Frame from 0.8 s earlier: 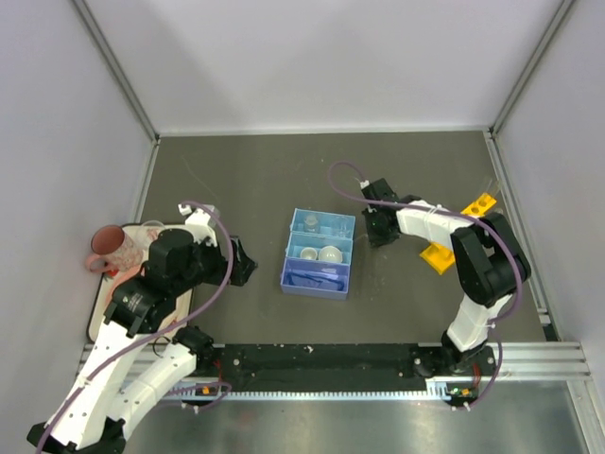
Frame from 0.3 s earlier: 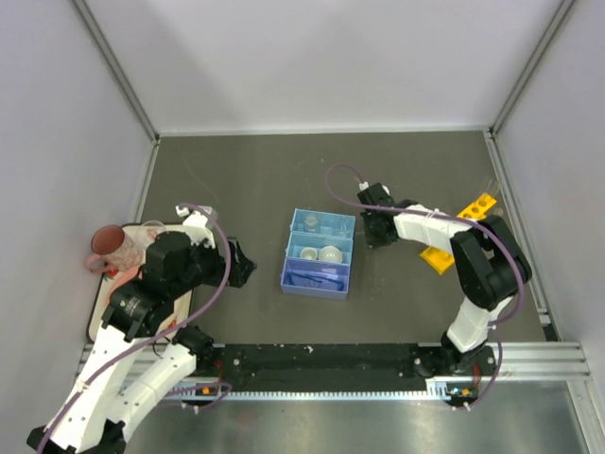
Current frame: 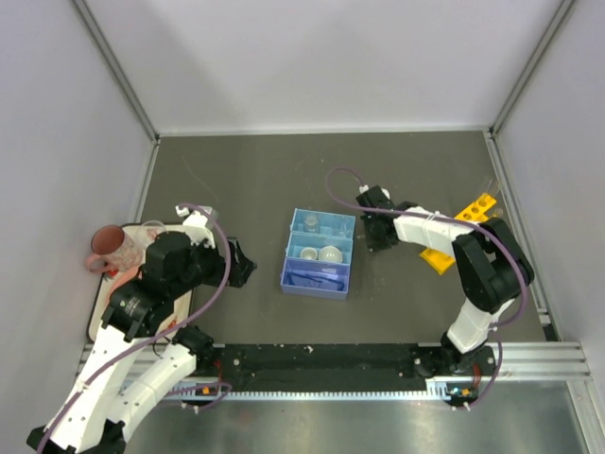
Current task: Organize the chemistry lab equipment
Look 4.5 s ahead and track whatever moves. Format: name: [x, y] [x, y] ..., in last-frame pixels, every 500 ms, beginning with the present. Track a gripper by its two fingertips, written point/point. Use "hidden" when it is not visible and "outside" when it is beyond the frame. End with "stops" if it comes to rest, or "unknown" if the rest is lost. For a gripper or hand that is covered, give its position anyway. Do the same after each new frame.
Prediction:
clear plastic pipette: [371, 244] [371, 245] [354, 254] [331, 265] [325, 274] stops
robot's left gripper: [225, 259]/[255, 264] [224, 260]/[254, 265] [222, 262]/[253, 267] [220, 263]/[250, 268] [219, 265]/[249, 270] [216, 268]/[247, 272] [216, 267]/[246, 272] [216, 267]/[247, 271] [216, 259]/[248, 263] [225, 241]/[256, 246]
robot's right gripper: [376, 248]/[376, 248] [377, 241]/[377, 241] [361, 250]/[361, 250] [332, 257]/[332, 257] [322, 268]/[322, 268] [316, 277]/[316, 277] [315, 279]/[316, 276] [313, 272]/[316, 266] [325, 253]/[341, 231] [387, 223]/[427, 209]

